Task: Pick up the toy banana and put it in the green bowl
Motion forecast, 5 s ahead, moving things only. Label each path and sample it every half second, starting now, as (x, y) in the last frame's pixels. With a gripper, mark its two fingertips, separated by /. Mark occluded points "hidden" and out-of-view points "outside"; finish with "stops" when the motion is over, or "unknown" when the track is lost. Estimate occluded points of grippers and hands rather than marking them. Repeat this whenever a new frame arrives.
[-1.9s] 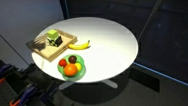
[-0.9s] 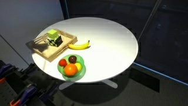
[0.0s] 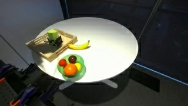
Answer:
gripper: outside outside outside (55, 5)/(48, 1) (55, 5)/(48, 2) (55, 7)/(49, 3) (61, 15)/(55, 10) (68, 20)/(61, 15) (75, 27)/(69, 22) (77, 34)/(72, 29) (78, 39)/(75, 34)

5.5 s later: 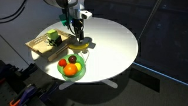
yellow toy banana: (79, 47) (79, 47) (79, 47) (79, 47) (79, 47) (79, 47) (79, 47) (79, 45) (78, 43) (75, 42) (73, 44)
gripper: (81, 44)/(77, 38) (81, 47)/(78, 42) (81, 48)/(78, 43) (82, 48)/(79, 42) (82, 50)/(80, 44) (83, 50)/(81, 46) (82, 49)/(81, 47) (83, 46)/(82, 44) (82, 44)/(81, 41) (79, 44)/(78, 41) (77, 46)/(76, 43)

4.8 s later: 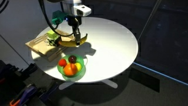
yellow toy banana: (73, 43) (72, 46) (71, 48) (71, 49) (71, 49) (72, 50) (72, 52) (73, 54) (74, 55) (74, 58) (74, 59)
gripper: (78, 45)/(77, 42) (76, 48)/(75, 45) (76, 51)/(75, 47) (76, 51)/(75, 47) (76, 51)/(75, 47) (76, 51)/(75, 47) (78, 53)/(78, 49) (76, 57)/(77, 53) (75, 59)/(77, 54) (76, 62)/(77, 57) (76, 63)/(77, 58)

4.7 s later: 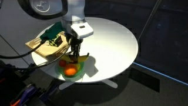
gripper: (76, 63)/(78, 57) (75, 63)/(77, 58) (74, 65)/(77, 58) (74, 66)/(77, 55) (74, 65)/(76, 54) (73, 59)/(74, 48) (70, 50)/(69, 40) (67, 42)/(63, 35) (63, 36)/(58, 30) (59, 33)/(53, 27) (52, 28)/(44, 22)

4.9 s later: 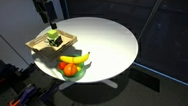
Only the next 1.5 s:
gripper: (54, 29)/(47, 24) (47, 23)/(39, 17) (45, 18)/(37, 12) (45, 19)/(37, 13)

